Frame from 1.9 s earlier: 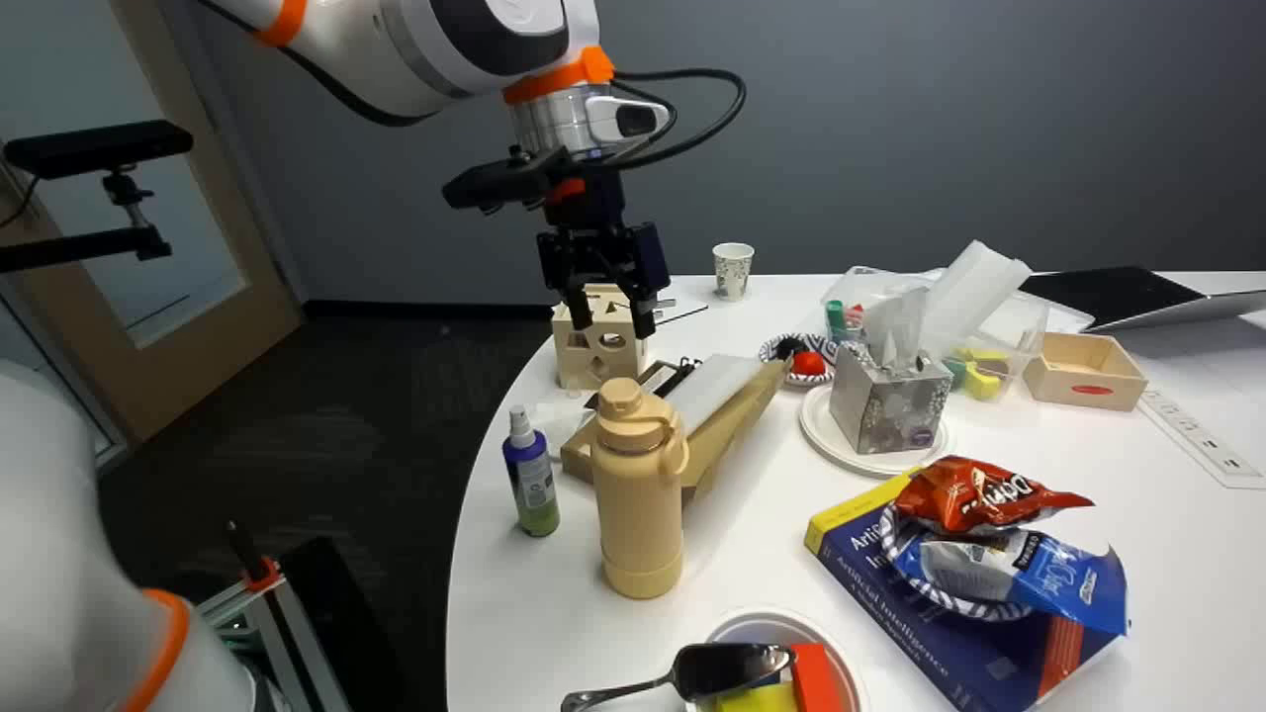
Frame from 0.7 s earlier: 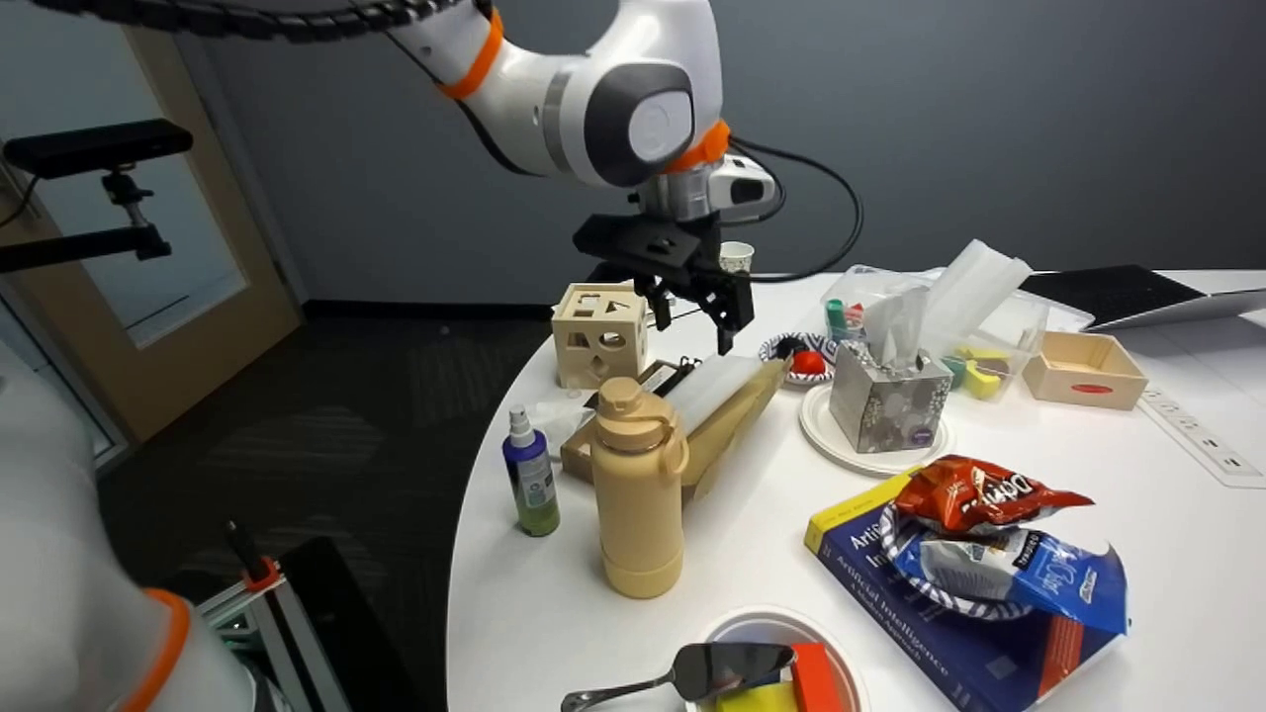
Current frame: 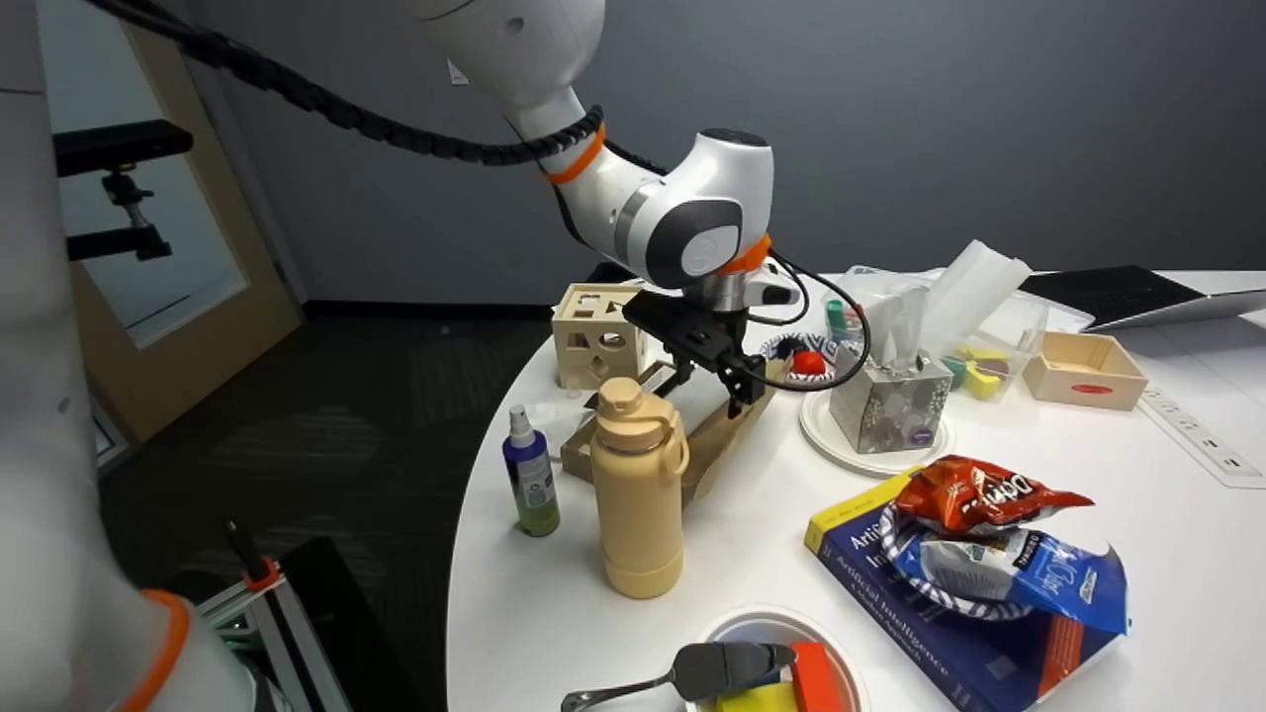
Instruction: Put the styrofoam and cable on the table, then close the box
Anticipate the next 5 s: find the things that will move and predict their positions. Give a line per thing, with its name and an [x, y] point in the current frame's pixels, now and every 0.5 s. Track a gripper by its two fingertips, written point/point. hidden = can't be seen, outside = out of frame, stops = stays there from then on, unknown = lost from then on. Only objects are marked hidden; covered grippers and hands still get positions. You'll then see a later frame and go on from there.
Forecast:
white styrofoam sheet: [700, 396] [700, 396] [699, 396] [699, 396] [698, 386] [720, 339] [742, 299] [739, 303] [748, 330] stops
gripper: [732, 414]/[684, 384] [742, 423]/[696, 389] [725, 416]/[694, 390] [712, 400]/[705, 394] [717, 374]/[711, 369] [742, 313]/[735, 310] [753, 266]/[745, 265] [747, 262]/[731, 261] [751, 265]/[707, 259] [741, 342]/[692, 325] [668, 396]/[630, 370]

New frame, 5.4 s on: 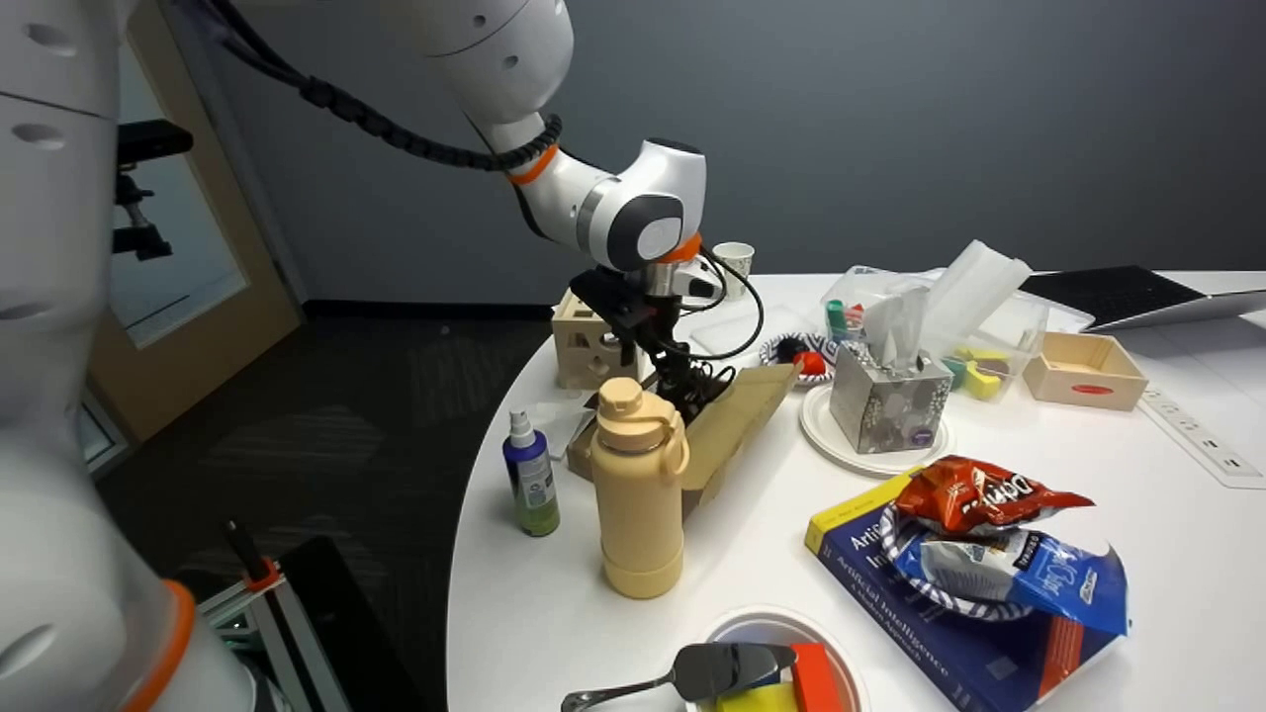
black cable with power adapter: [680, 394] [680, 394] [680, 394] [680, 394] [680, 393] [680, 389] [678, 381] [675, 373] [672, 358] [679, 304] [688, 236]
gripper: [661, 396]/[627, 367] [675, 410]/[643, 379] [682, 413]/[651, 380] [682, 410]/[652, 376] [681, 412]/[652, 377] [676, 411]/[653, 381] [667, 411]/[655, 395] [664, 405]/[655, 393] [663, 371]/[653, 360] [677, 313]/[665, 304] [695, 224]/[681, 219]

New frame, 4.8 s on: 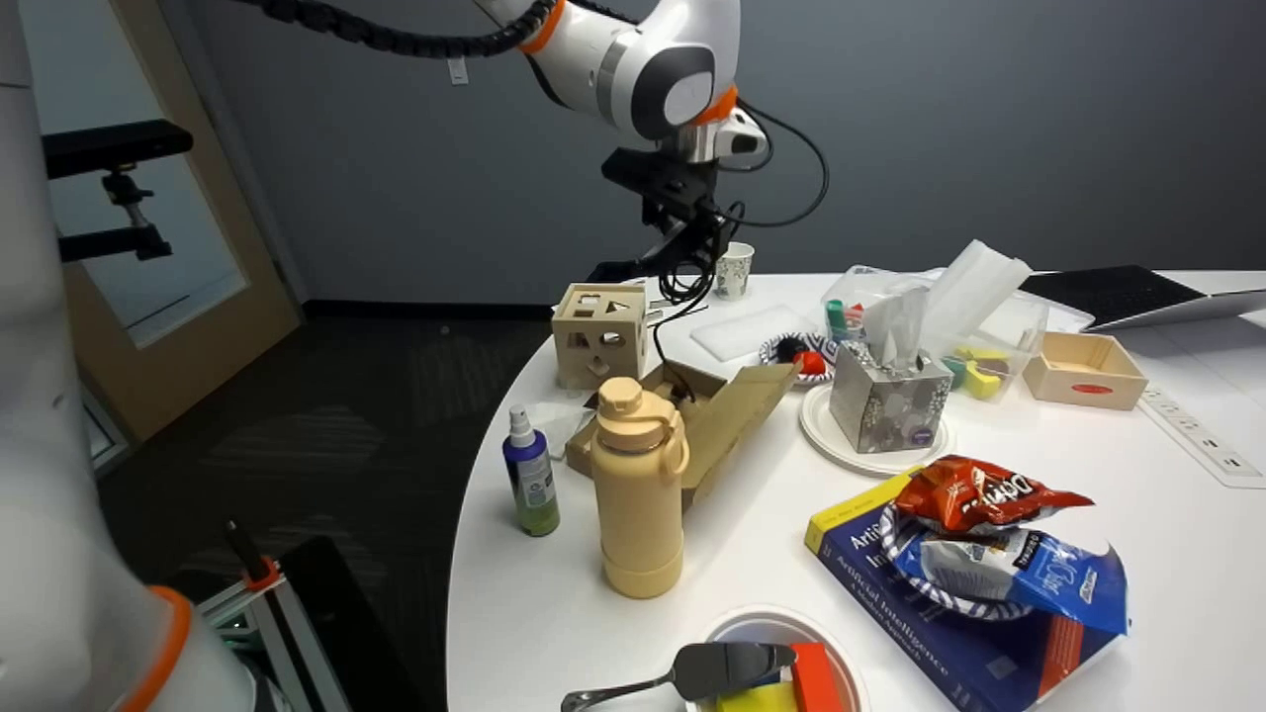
black cable with power adapter: [683, 271] [695, 186] [706, 127] [721, 204] [716, 249] [705, 286] [694, 322] stops
gripper: [689, 263]/[676, 256] [701, 164]/[687, 164] [712, 116]/[697, 120] [728, 195]/[714, 195] [717, 228]/[703, 227] [720, 245]/[691, 240] [742, 255]/[693, 247] [738, 247]/[688, 242] [773, 235]/[722, 233] [832, 301]/[773, 290] [833, 422]/[773, 390]

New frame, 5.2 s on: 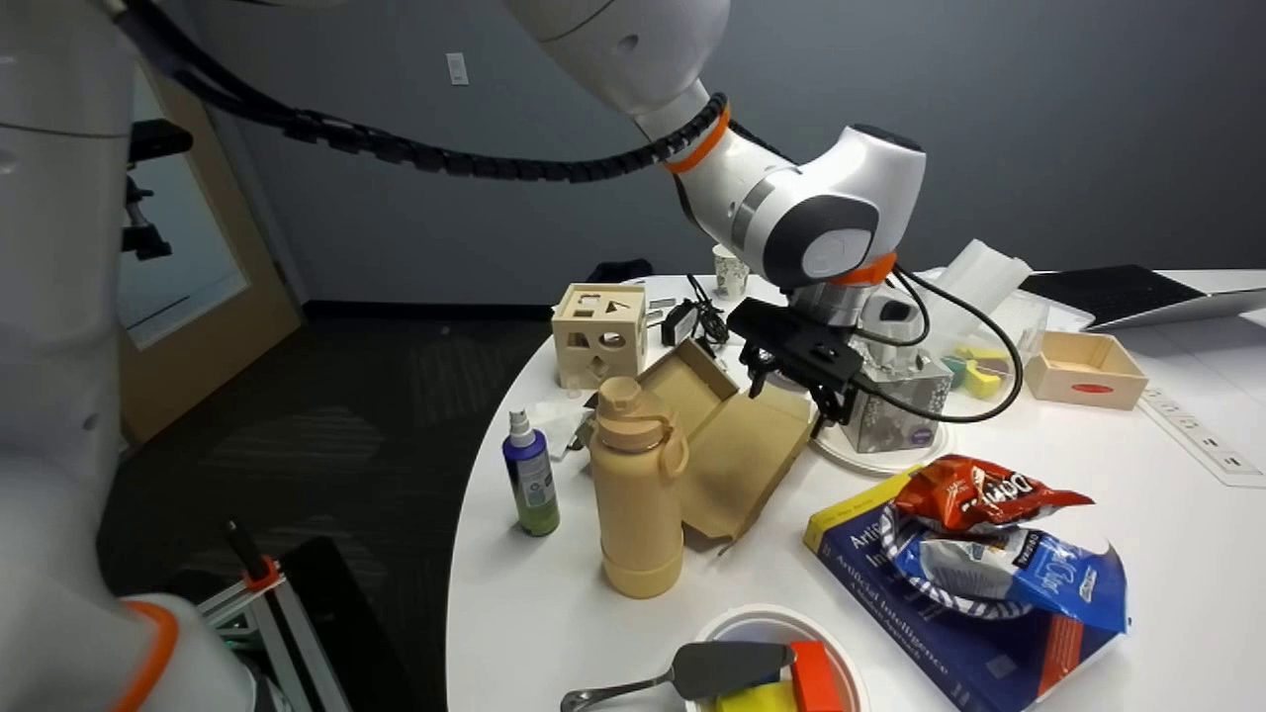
brown cardboard box: [704, 441] [704, 441] [704, 441] [703, 433] [702, 425] [711, 407] [697, 398] [687, 389] [685, 389] [688, 399] [691, 404]
gripper: [814, 435]/[756, 400] [806, 459]/[749, 424] [809, 471]/[755, 438] [789, 474]/[763, 458] [792, 441]/[790, 439] [803, 385]/[801, 384] [755, 366]/[753, 366] [712, 347]/[710, 347] [698, 336]/[696, 336] [660, 368]/[657, 368] [661, 383]/[628, 379]

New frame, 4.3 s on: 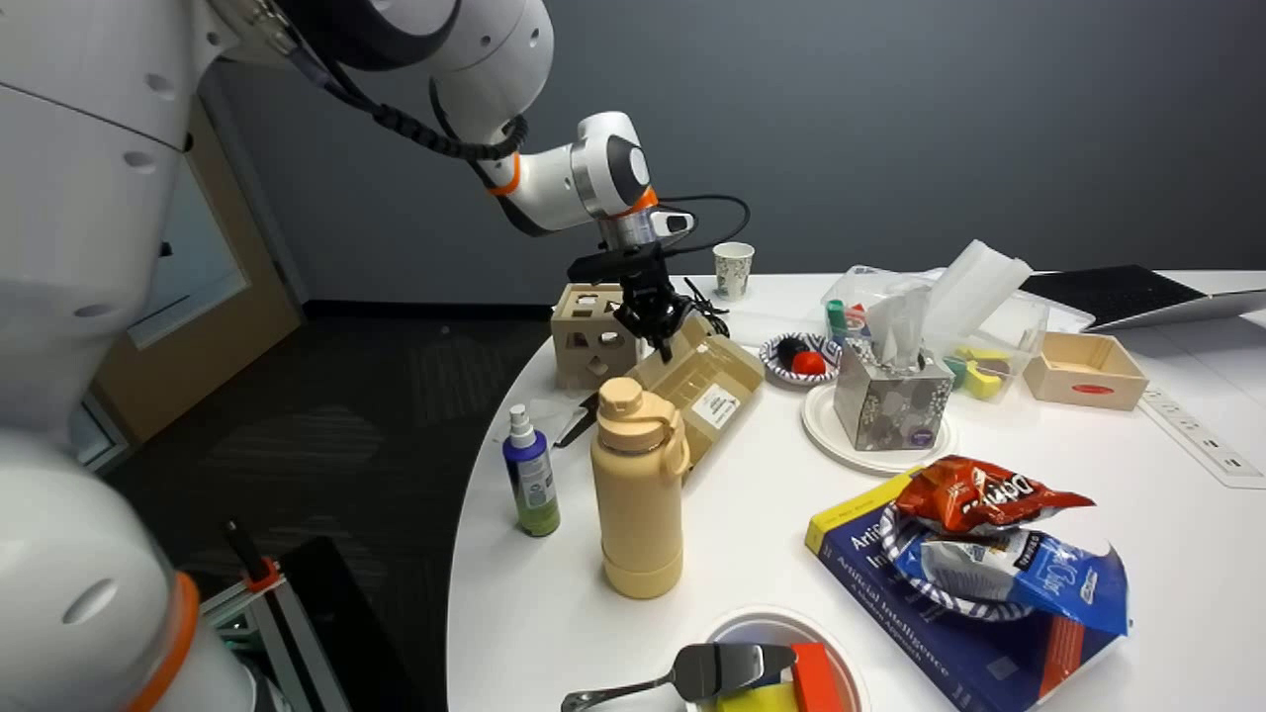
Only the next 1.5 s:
gripper: [669, 358]/[667, 358] [660, 379]/[637, 378] [669, 381]/[621, 374] [691, 339]/[641, 333]

